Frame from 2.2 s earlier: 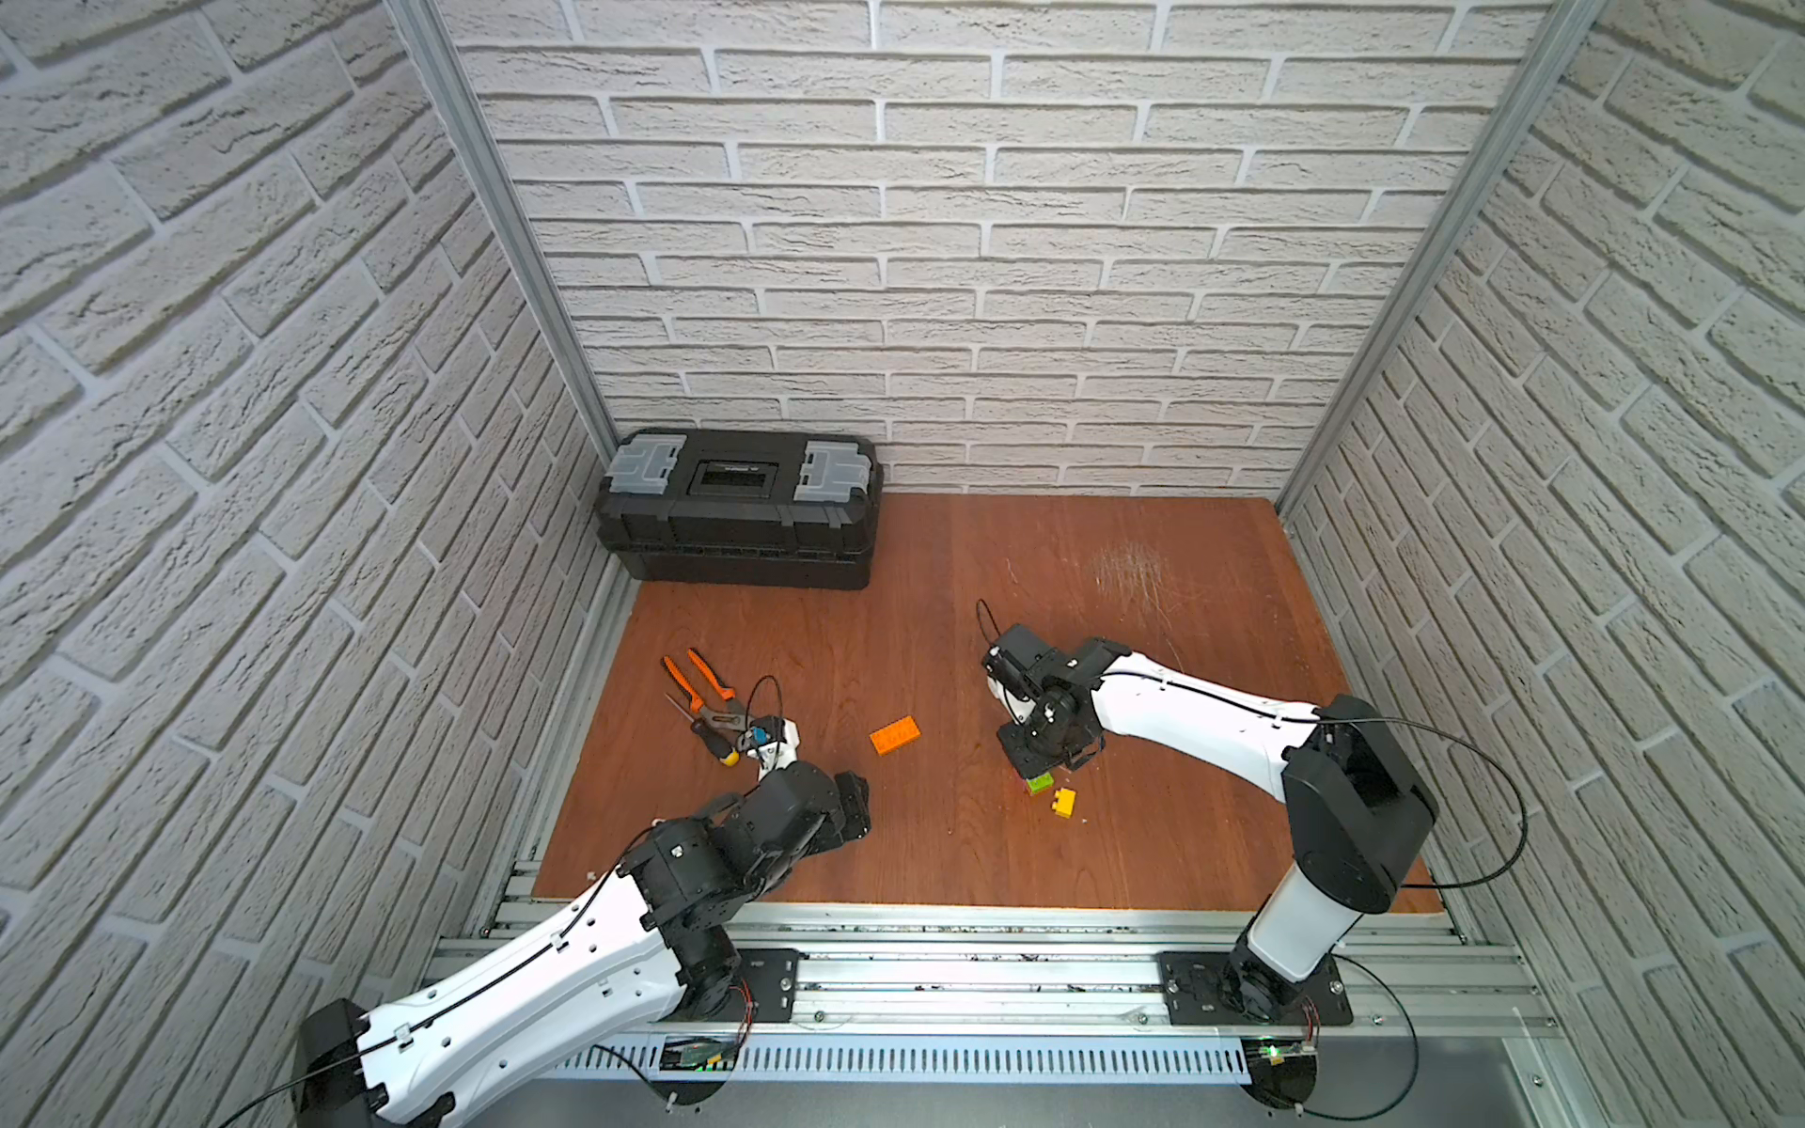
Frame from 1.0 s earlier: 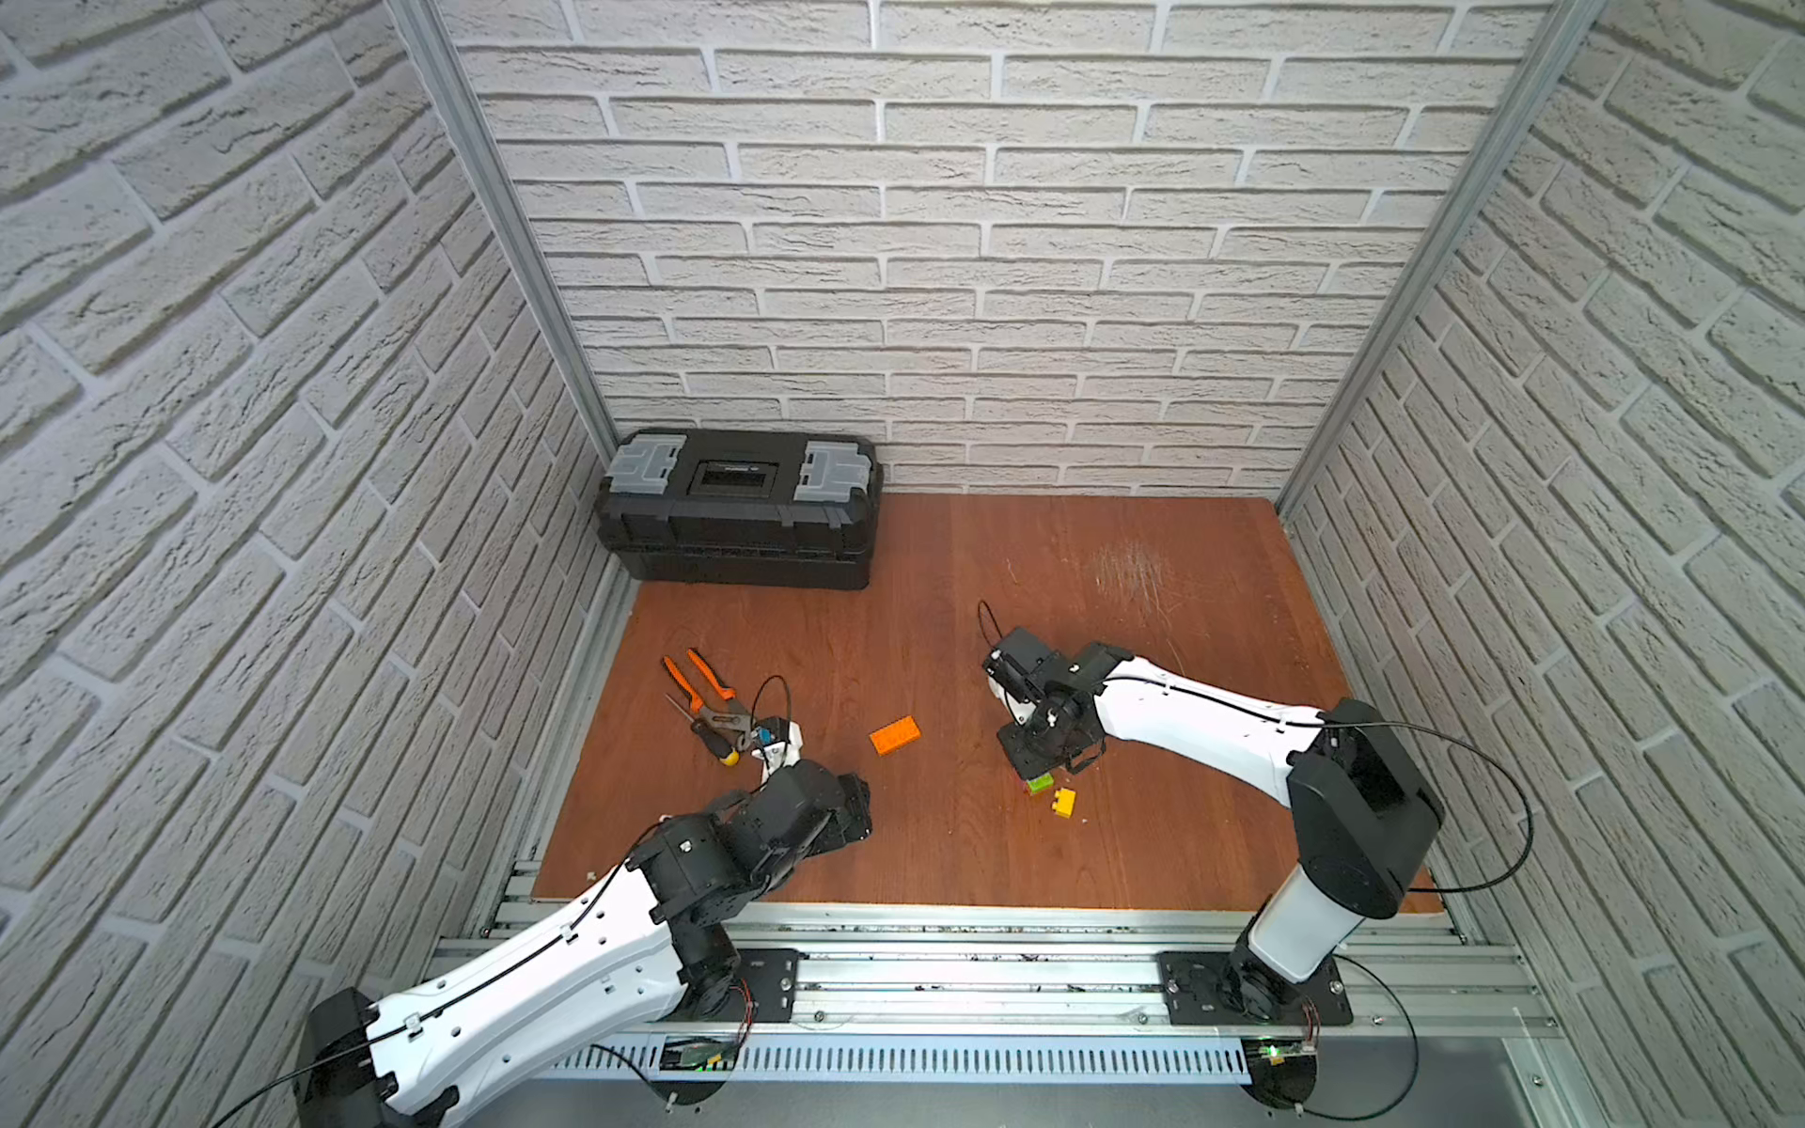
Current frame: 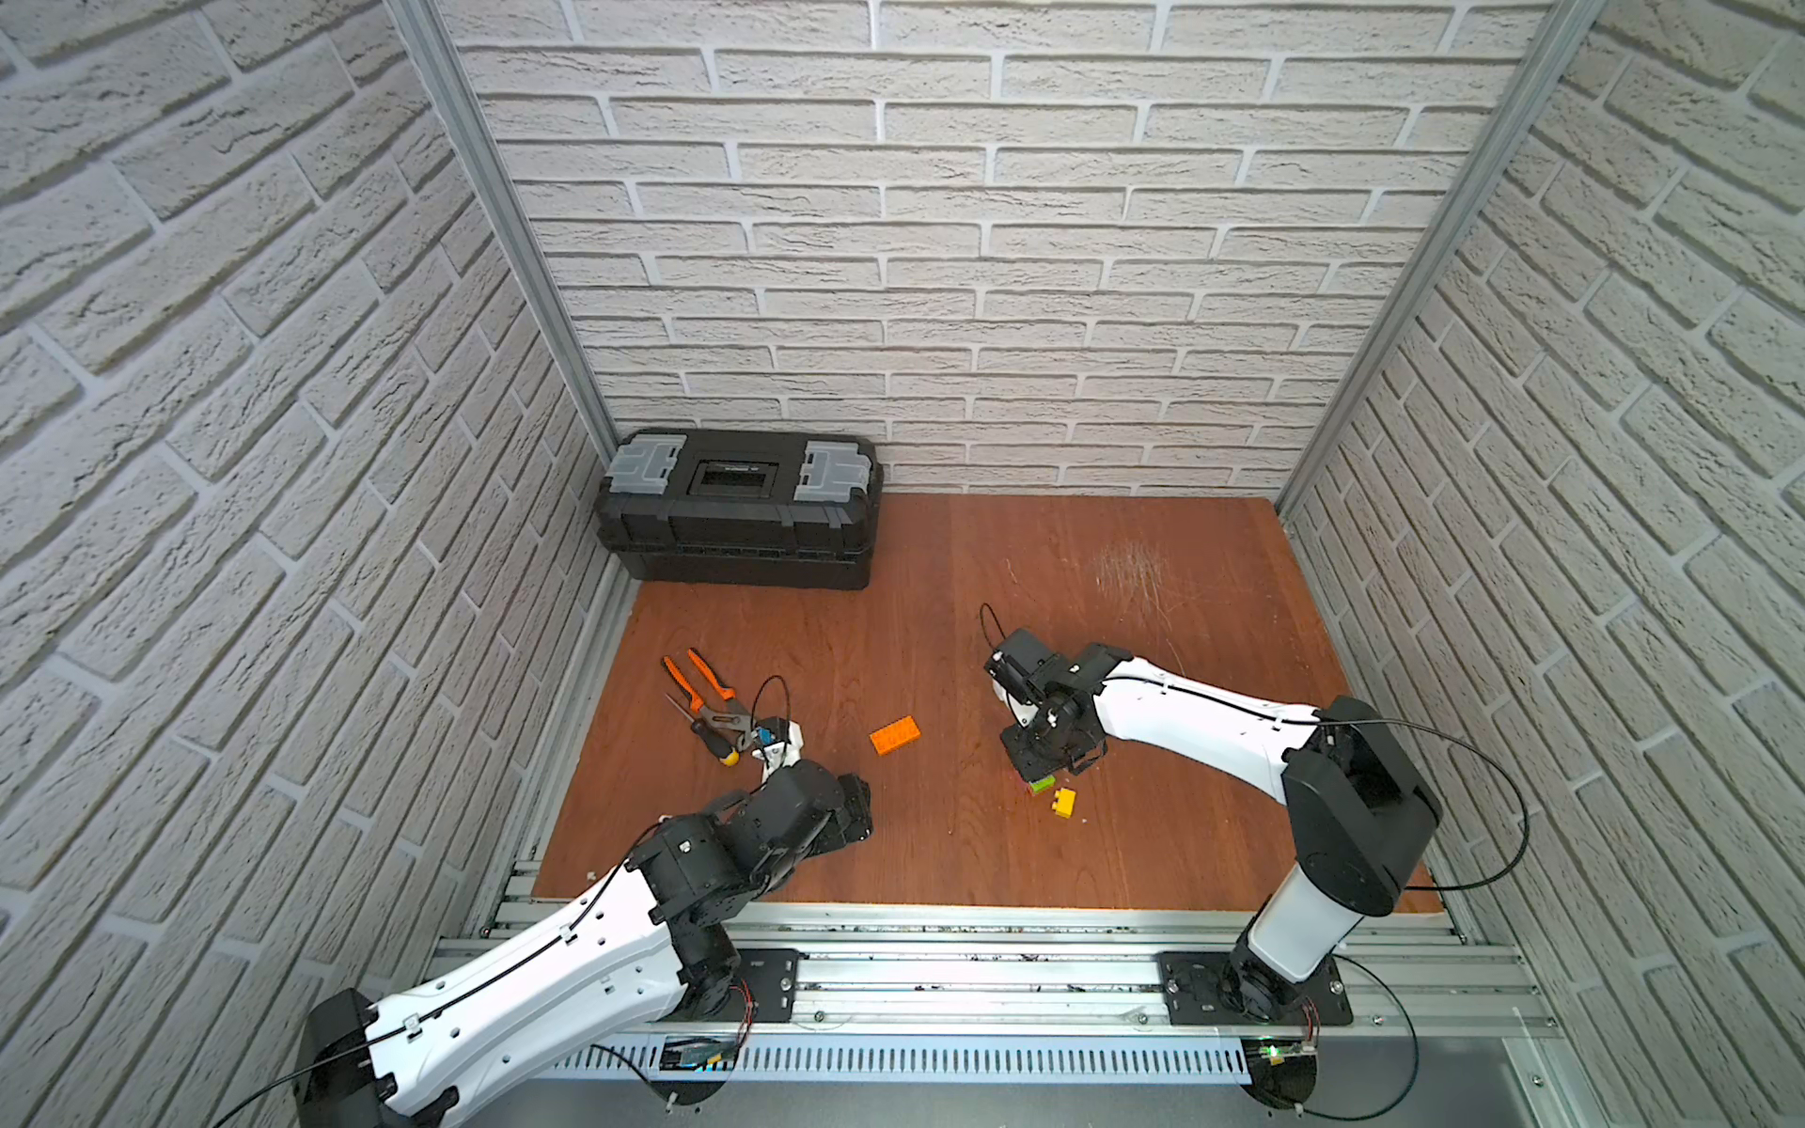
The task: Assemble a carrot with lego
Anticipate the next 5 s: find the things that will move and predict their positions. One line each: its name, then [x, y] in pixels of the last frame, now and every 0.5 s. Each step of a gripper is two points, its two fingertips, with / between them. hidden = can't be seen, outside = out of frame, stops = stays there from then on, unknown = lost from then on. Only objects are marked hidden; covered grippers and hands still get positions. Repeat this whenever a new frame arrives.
robot's left gripper: [797, 810]/[866, 790] [797, 810]/[866, 789] [796, 810]/[866, 790] [796, 806]/[866, 786] [764, 785]/[825, 763] [755, 799]/[824, 777] [756, 799]/[825, 777] [756, 801]/[826, 779] [759, 798]/[830, 777] [759, 798]/[830, 776] [788, 799]/[862, 784]
robot's right gripper: [1023, 769]/[1041, 760] [1012, 764]/[1030, 755] [1014, 757]/[1063, 735] [963, 724]/[1001, 693] [913, 762]/[920, 704] [899, 773]/[896, 722] [892, 755]/[889, 703] [894, 759]/[891, 714] [901, 747]/[900, 729] [925, 736]/[929, 719] [1007, 688]/[1020, 673]

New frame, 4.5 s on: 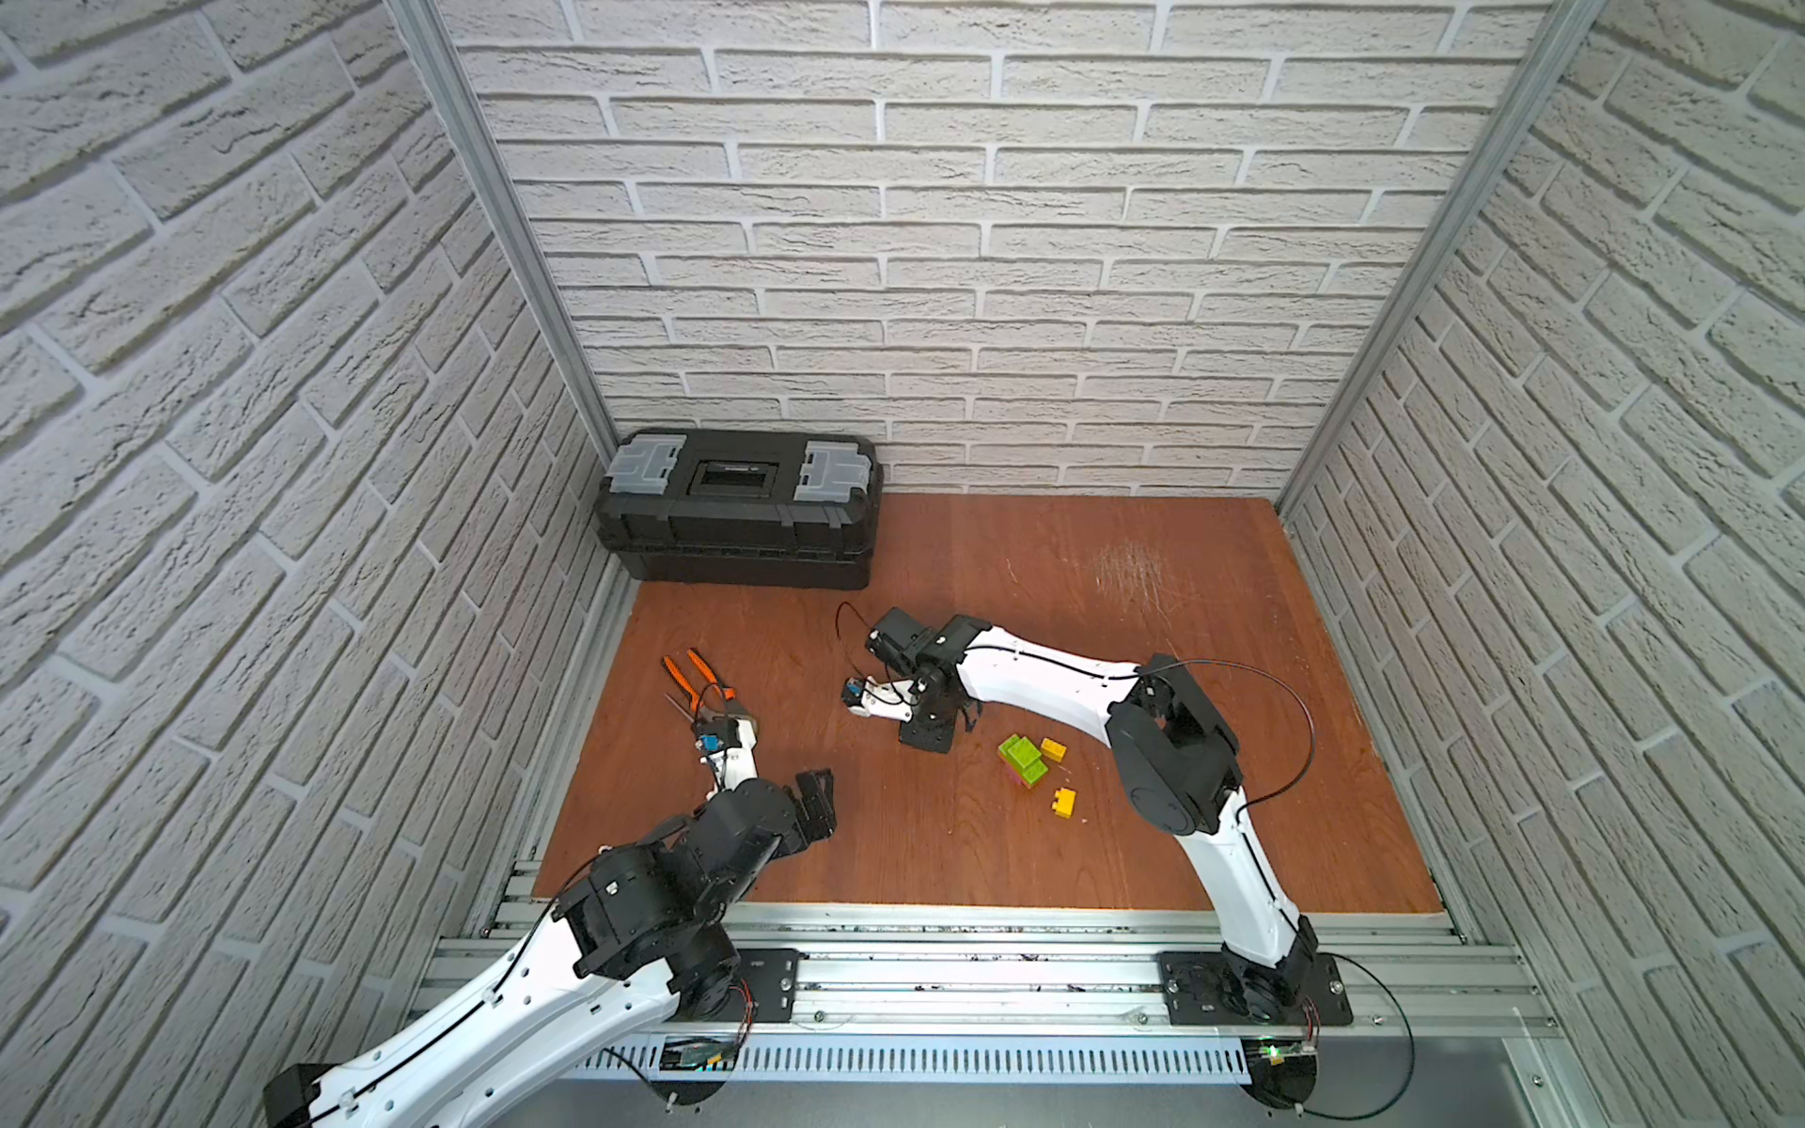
robot's left gripper: [759, 797]/[830, 776] [784, 799]/[858, 784] [807, 794]/[879, 780] stops
robot's right gripper: [921, 739]/[925, 721] [1000, 683]/[1014, 668] [1029, 742]/[1044, 730] [1022, 746]/[1037, 734] [1018, 750]/[1033, 739] [1017, 754]/[1032, 743] [1015, 752]/[1030, 741] [1009, 748]/[1025, 737] [994, 736]/[1010, 726] [1005, 771]/[1034, 750] [994, 740]/[1035, 713]

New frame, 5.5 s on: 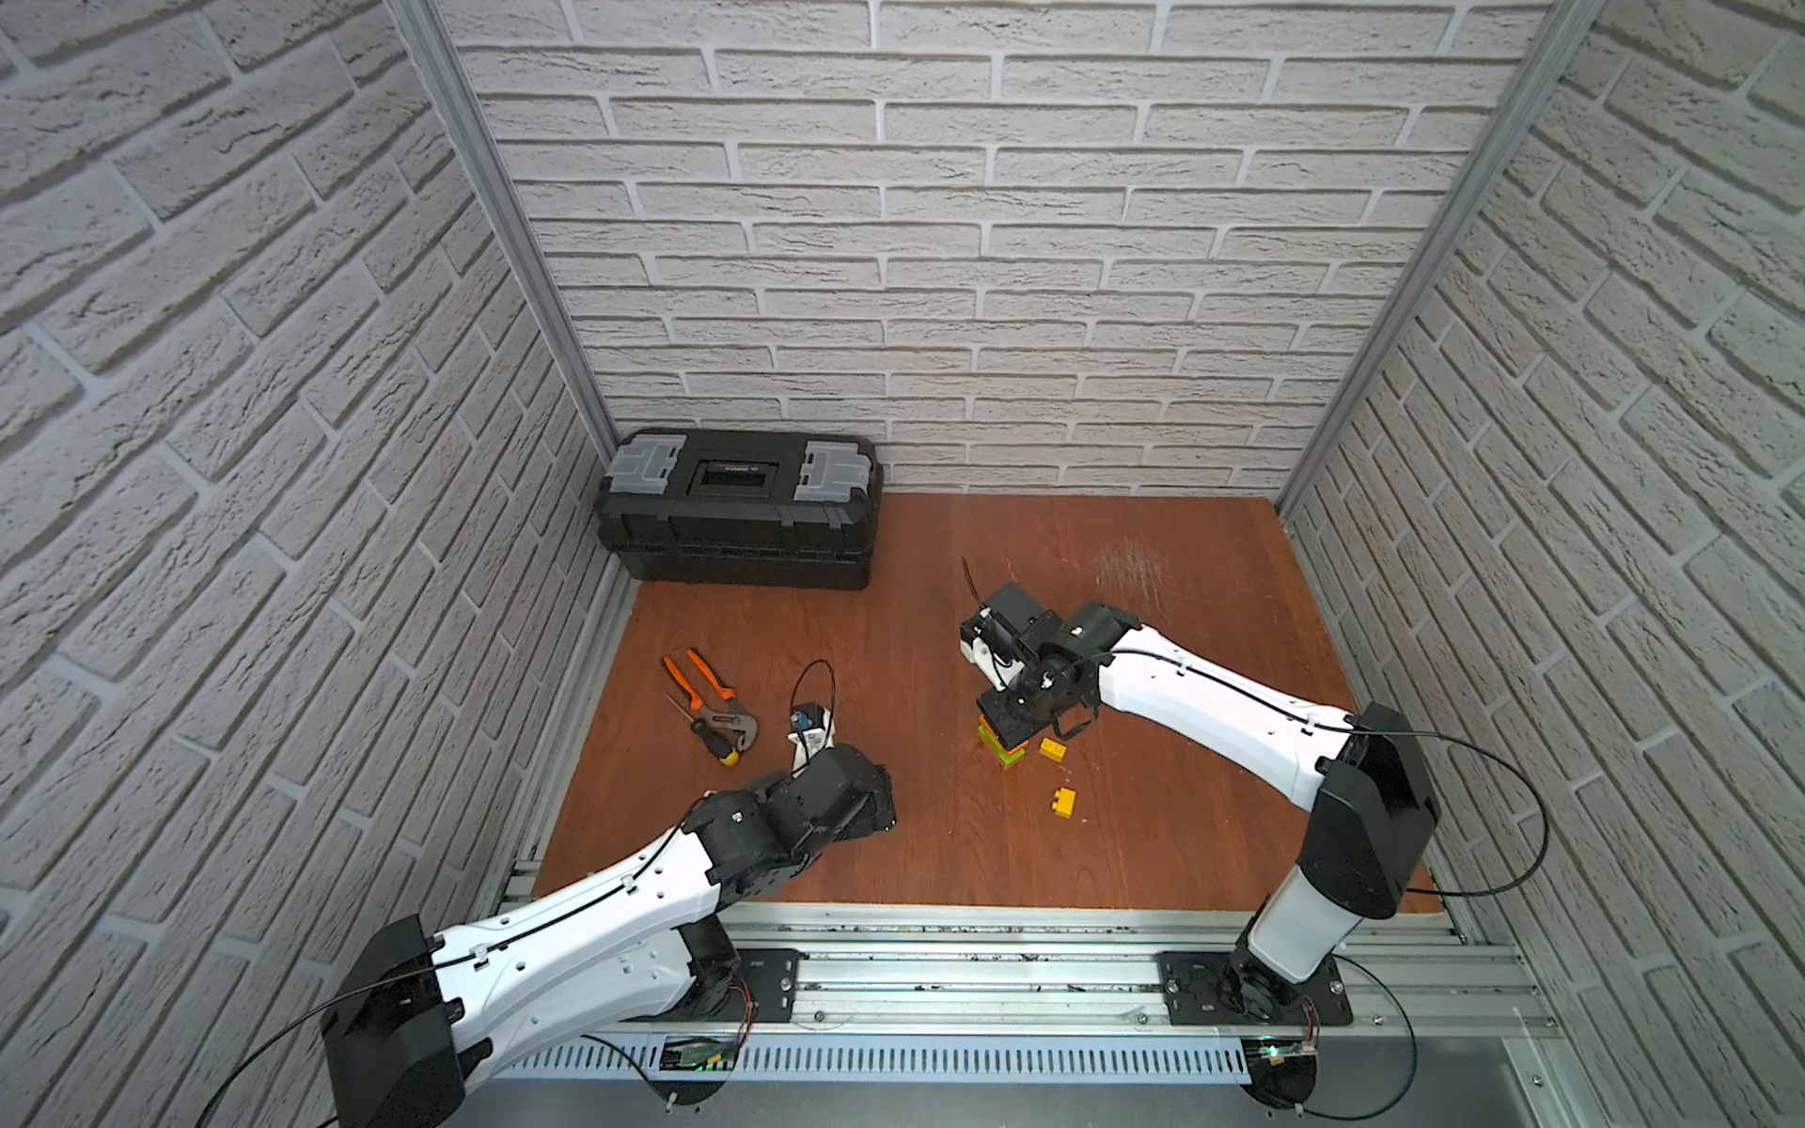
robot's left gripper: [815, 795]/[887, 782] [815, 792]/[887, 778] [816, 793]/[887, 778] [816, 793]/[887, 779] [815, 795]/[887, 781] [839, 749]/[913, 756] [950, 635]/[963, 697] [1025, 643]/[1005, 712] [1031, 673]/[1005, 736] [1032, 703]/[1008, 761] [1029, 704]/[1008, 754]
robot's right gripper: [1003, 724]/[1005, 723] [997, 729]/[997, 729] [1005, 728]/[1006, 727] [993, 727]/[994, 726] [986, 727]/[1019, 708] [1036, 641]/[1092, 620] [1132, 672]/[1192, 655] [1139, 719]/[1206, 699] [1122, 722]/[1182, 709] [1107, 726]/[1162, 716] [1101, 732]/[1153, 725]

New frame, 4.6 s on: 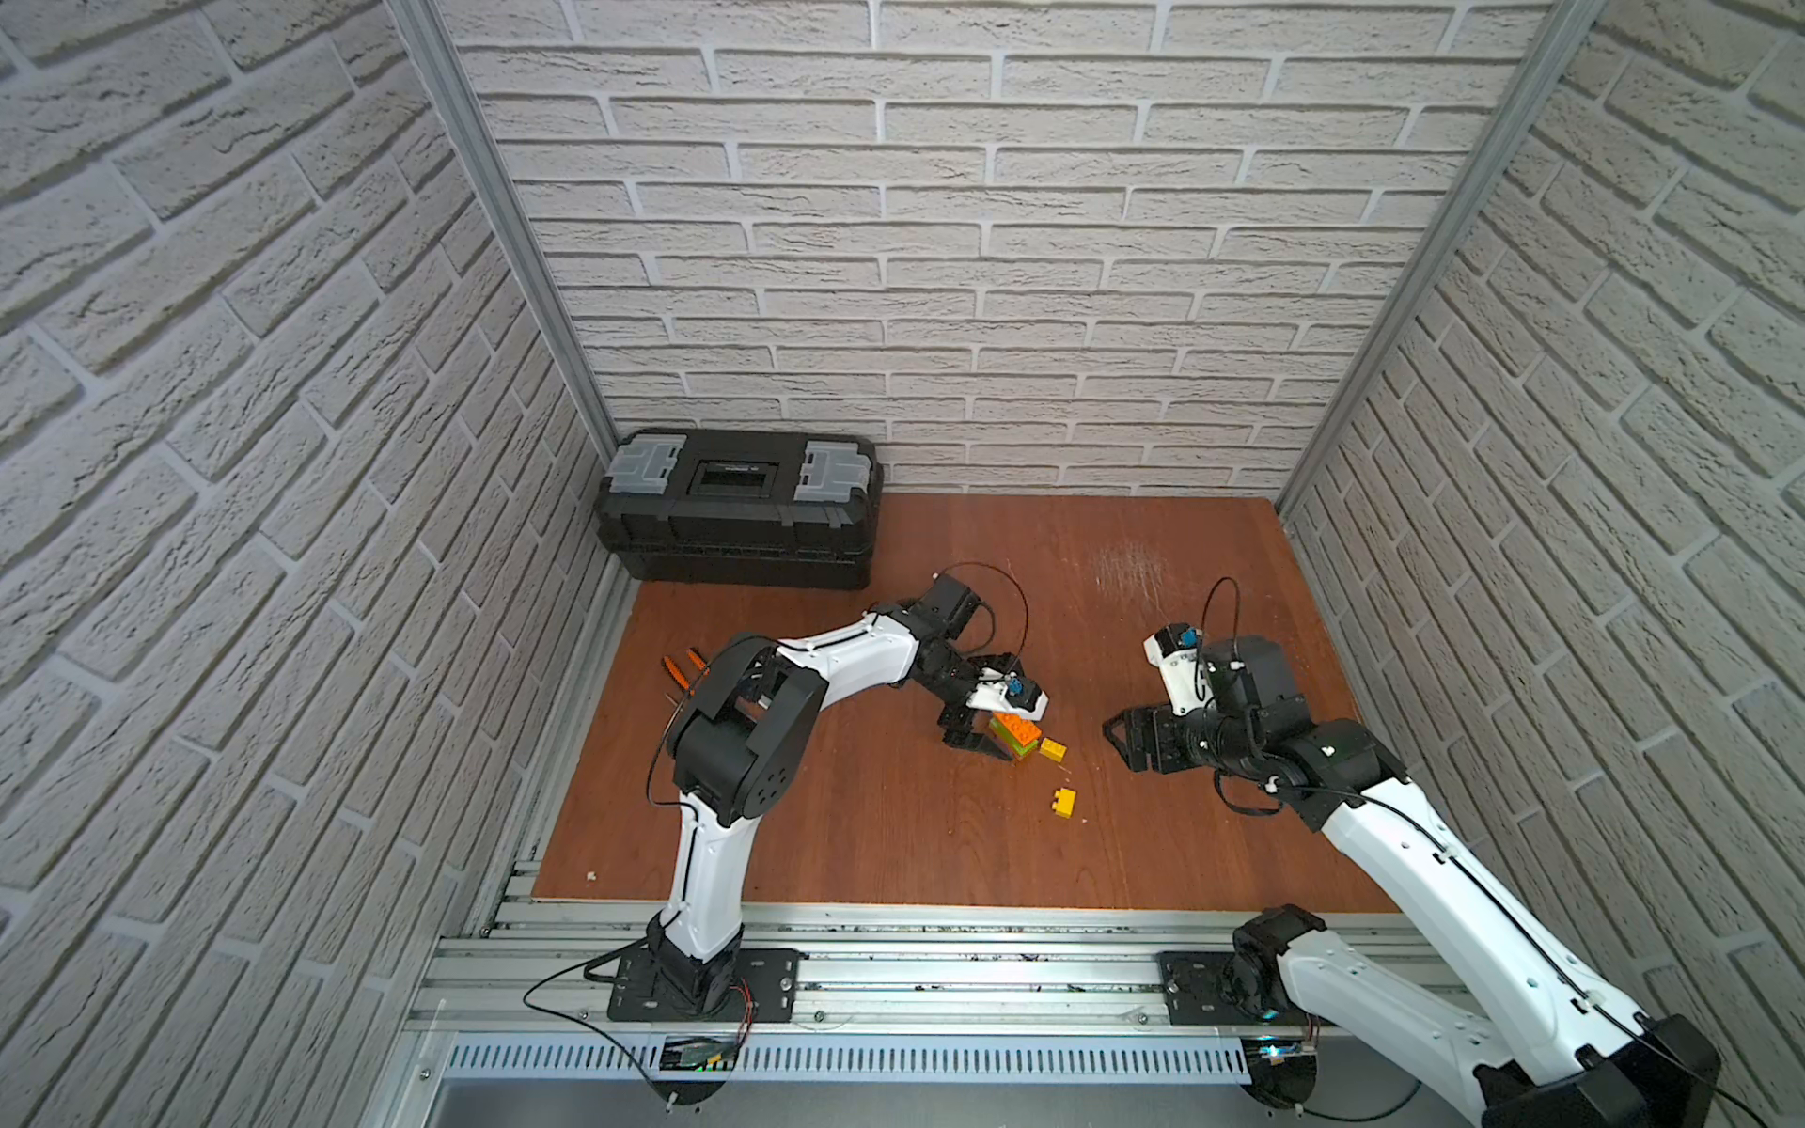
robot's left gripper: [1032, 700]/[1009, 757] [1029, 705]/[1008, 754] [1024, 717]/[1008, 753] [1014, 743]/[1001, 778] [1015, 721]/[1008, 774] stops
robot's right gripper: [1106, 729]/[1160, 719] [1100, 733]/[1152, 726] [1097, 736]/[1148, 729] [1096, 743]/[1146, 738] stops

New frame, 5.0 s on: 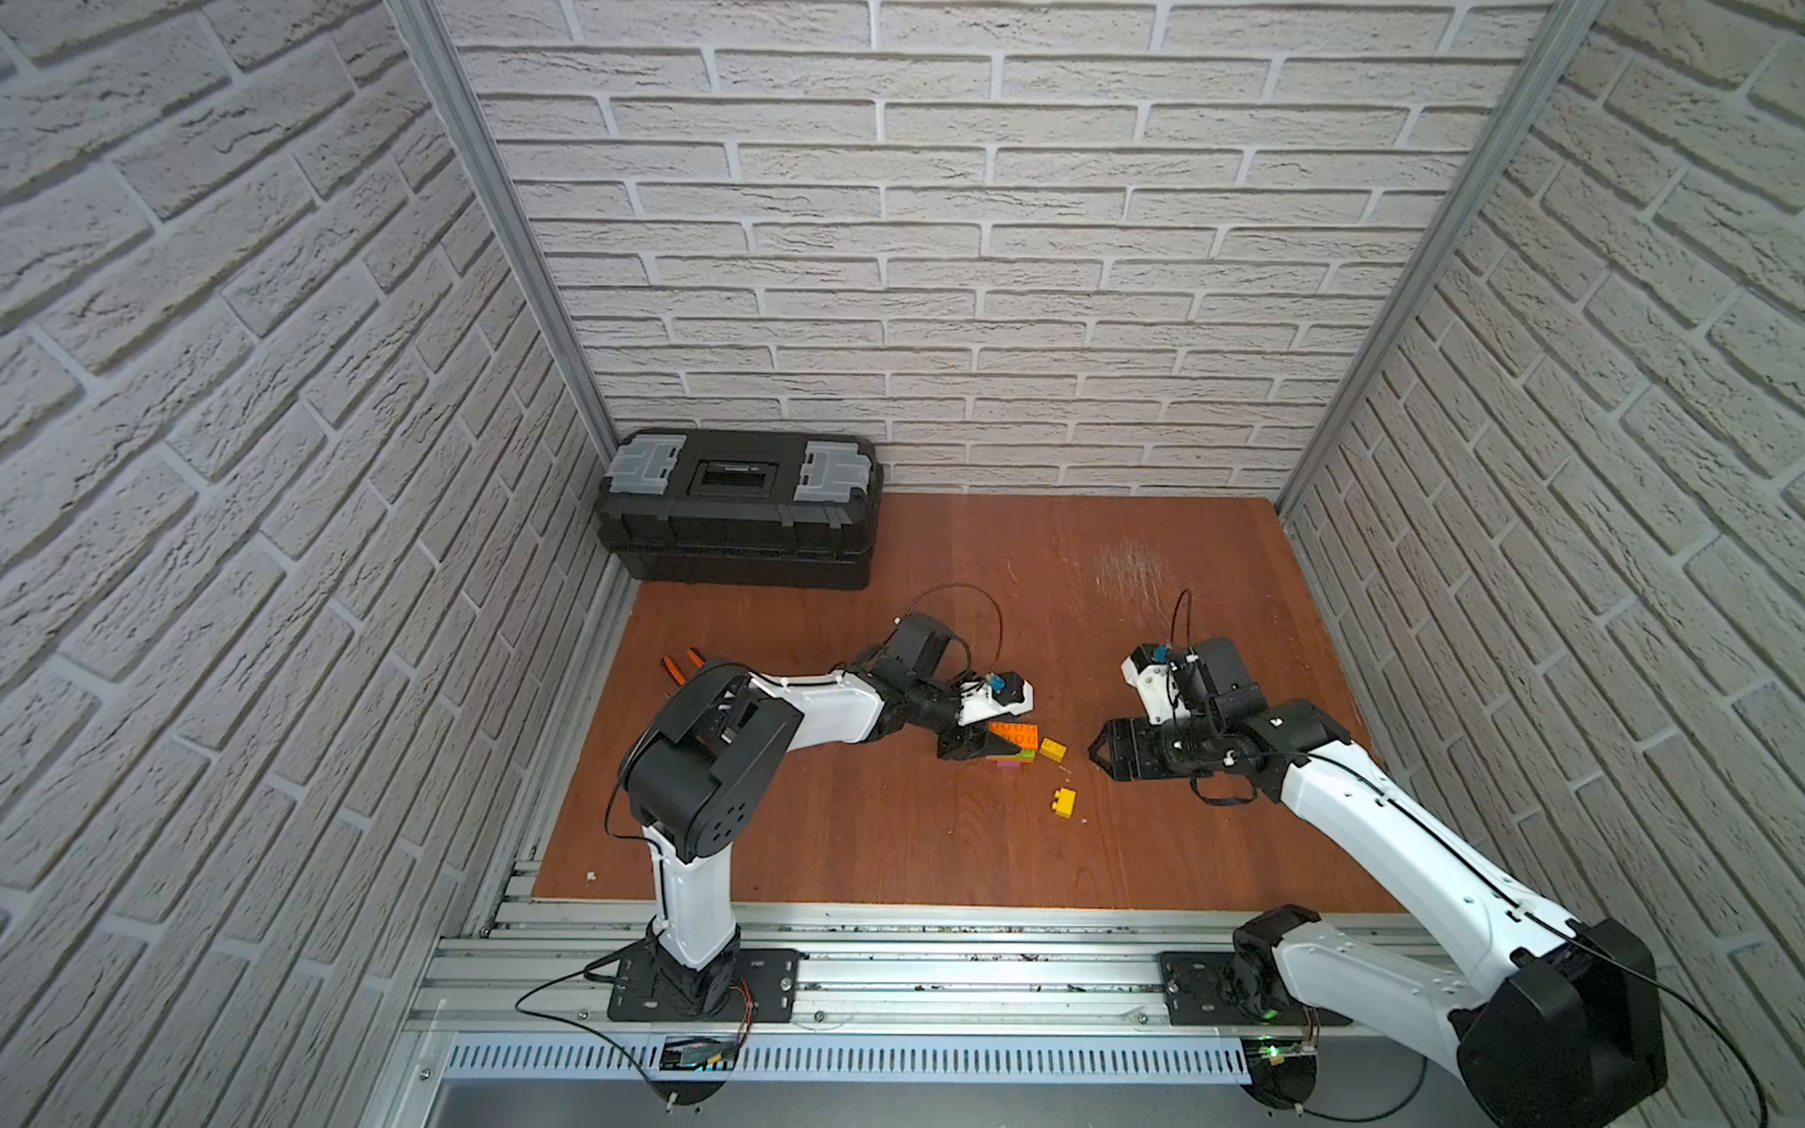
robot's left gripper: [1018, 719]/[1017, 753] [1017, 726]/[1016, 760] [1018, 728]/[1017, 756] [1021, 733]/[1020, 758] [1019, 740]/[1018, 765] [1015, 750]/[1014, 776] stops
robot's right gripper: [1092, 753]/[1140, 750] [1092, 754]/[1140, 750] [1092, 760]/[1140, 758] [1076, 755]/[1124, 749] [1063, 758]/[1108, 745] [1051, 755]/[1088, 740] [1043, 752]/[1071, 738] [1050, 752]/[1060, 746] stops

